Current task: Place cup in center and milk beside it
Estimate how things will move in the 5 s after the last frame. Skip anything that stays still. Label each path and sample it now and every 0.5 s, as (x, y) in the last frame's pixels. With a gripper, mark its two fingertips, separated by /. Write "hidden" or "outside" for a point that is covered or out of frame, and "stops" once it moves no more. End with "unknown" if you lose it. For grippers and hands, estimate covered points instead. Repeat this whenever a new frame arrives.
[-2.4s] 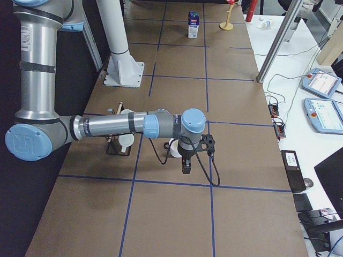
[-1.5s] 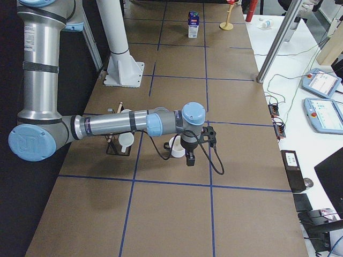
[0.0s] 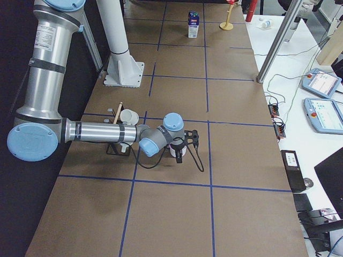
white cup with dark handle: (176, 148) (181, 141) (186, 134) (191, 122) (198, 95) (203, 76) (201, 76) stops
robot's left gripper: outside/(183, 1) outside/(183, 1) outside/(183, 1) outside/(183, 1) outside/(183, 1) outside/(183, 2) outside/(183, 2) outside/(183, 2) outside/(183, 2) outside/(184, 2) outside/(190, 1)
robot's right gripper: (180, 146)/(180, 161) (179, 150)/(179, 157) (180, 149)/(180, 150) (195, 126)/(195, 127) (204, 94)/(204, 94) (203, 79)/(204, 80) (200, 80)/(200, 80) (201, 80)/(201, 82) (204, 71)/(203, 79) (212, 71)/(212, 81) (217, 100)/(221, 112)

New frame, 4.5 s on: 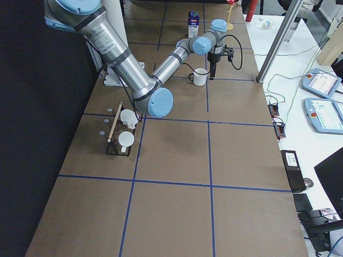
blue and white milk carton: (193, 25) (193, 25) (193, 25) (193, 25) (193, 25) (193, 25) (193, 25) (194, 25) (198, 33) (202, 41) (202, 55)
robot's left gripper: outside/(184, 2) outside/(189, 1) outside/(192, 0) outside/(193, 0) (193, 6)/(193, 10) (191, 13)/(191, 18) (190, 18)/(190, 23) (192, 21)/(191, 24) (199, 21)/(199, 24) (200, 36)/(201, 39) (201, 52)/(202, 55)
robot's right gripper: (211, 70)/(211, 80) (217, 98)/(221, 109) (198, 139)/(204, 155) (179, 155)/(182, 173) stops

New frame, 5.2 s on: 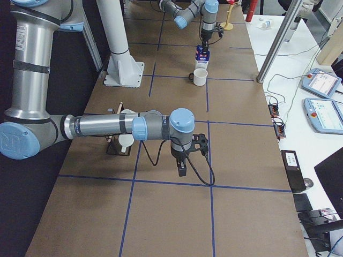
robot's left gripper: (200, 55)/(201, 58) (198, 55)/(199, 61) (200, 48)/(201, 56) (202, 24)/(201, 29) (200, 4)/(197, 9) outside/(188, 2) outside/(183, 3) stops

